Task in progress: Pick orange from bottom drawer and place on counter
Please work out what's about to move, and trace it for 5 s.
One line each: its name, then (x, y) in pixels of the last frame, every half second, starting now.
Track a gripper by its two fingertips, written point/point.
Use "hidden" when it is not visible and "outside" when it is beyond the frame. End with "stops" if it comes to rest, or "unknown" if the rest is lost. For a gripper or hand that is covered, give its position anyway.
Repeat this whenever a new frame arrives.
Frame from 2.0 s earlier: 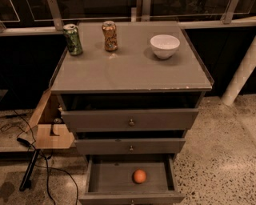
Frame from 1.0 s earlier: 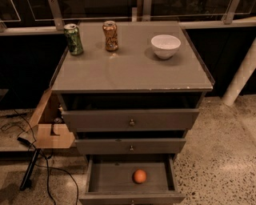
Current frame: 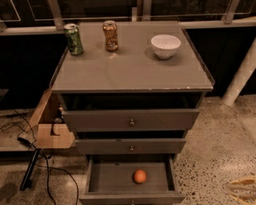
robot gripper with yellow fingers: (226, 185)/(226, 190) (209, 183)/(210, 189) (203, 183)/(204, 189) (194, 183)/(195, 190) (176, 183)/(177, 187) (169, 186)/(169, 190) (161, 190)/(161, 193) (156, 187)/(156, 190) (148, 181)/(149, 184) (146, 175)/(145, 184) (145, 163)/(142, 191)

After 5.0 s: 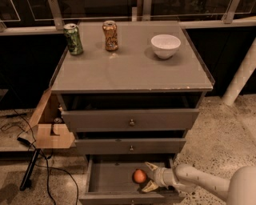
orange: (140, 176) (140, 176) (140, 176) (140, 176) (140, 176) (139, 177) (139, 177) (139, 176) (140, 171) stops
robot gripper with yellow fingers: (145, 163)/(142, 191) (142, 165)/(139, 187) (142, 166)/(138, 186) (142, 165)/(137, 187) (140, 167)/(135, 188) (139, 168)/(135, 186) (139, 169)/(135, 185) (139, 168)/(136, 185) (140, 163)/(137, 181) (139, 162)/(137, 181) (138, 161)/(136, 180)

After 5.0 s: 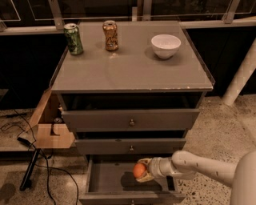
orange: (140, 170) (143, 166) (145, 160) (146, 154) (149, 144) (155, 119) (156, 107) (156, 96) (150, 83) (139, 69) (129, 55)
robot gripper with yellow fingers: (138, 161)/(136, 180) (141, 156)/(139, 176) (142, 149)/(140, 171) (143, 143)/(141, 166) (146, 132)/(143, 157) (152, 105)/(149, 134) (152, 92)/(149, 123) (153, 80)/(149, 112) (147, 68)/(142, 98) (137, 55)/(132, 83) (128, 42)/(122, 67)

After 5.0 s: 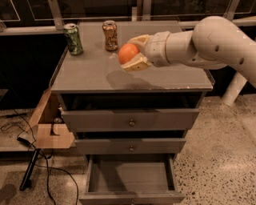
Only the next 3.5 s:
orange: (129, 55) (129, 59) (129, 64) (129, 67) (130, 67) (130, 67) (130, 66) (132, 66)
robot gripper with yellow fingers: (128, 42)/(122, 67) (128, 47)/(122, 71) (129, 52)/(122, 74) (129, 56)/(122, 77) (129, 56)/(122, 77) (129, 56)/(122, 77) (130, 55)/(122, 76) (139, 43)/(124, 88)

